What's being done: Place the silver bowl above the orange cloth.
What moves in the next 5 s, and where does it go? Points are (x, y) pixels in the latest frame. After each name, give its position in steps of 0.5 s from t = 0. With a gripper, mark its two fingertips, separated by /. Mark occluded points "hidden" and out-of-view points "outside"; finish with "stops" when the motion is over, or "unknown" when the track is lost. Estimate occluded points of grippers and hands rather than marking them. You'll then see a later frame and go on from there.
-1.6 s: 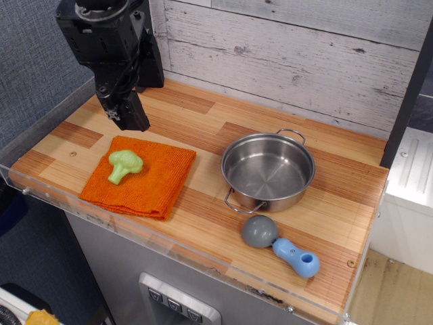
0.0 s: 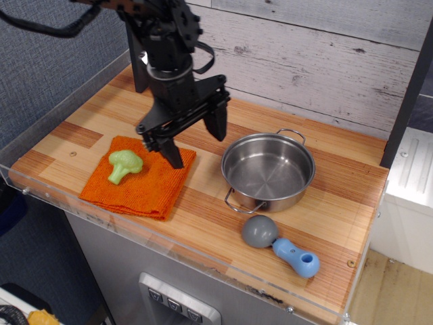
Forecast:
silver bowl with two handles: (268, 172) (268, 172) (268, 172) (268, 172) (265, 167) (266, 156) (240, 123) (189, 79) (179, 95) (178, 109) (181, 109)
black robot gripper: (179, 167)/(221, 140) (199, 170)/(244, 149) (201, 178)/(242, 161) (203, 187)/(241, 174) (215, 186)/(235, 179) (224, 177)/(235, 169) (200, 143)/(211, 135) (154, 103)/(164, 94) (147, 118)/(156, 110) (148, 132)/(158, 124) (152, 135)/(162, 125)

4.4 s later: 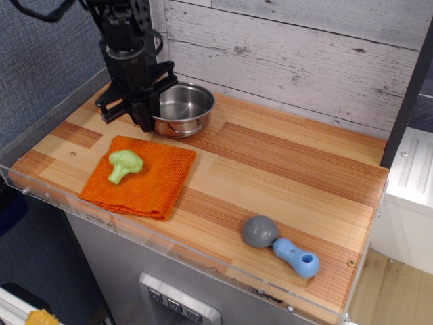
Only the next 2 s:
black robot gripper: (147, 131)/(157, 123) (151, 134)/(161, 125) (147, 142)/(170, 125) (142, 126)/(178, 106) (137, 98)/(178, 76)

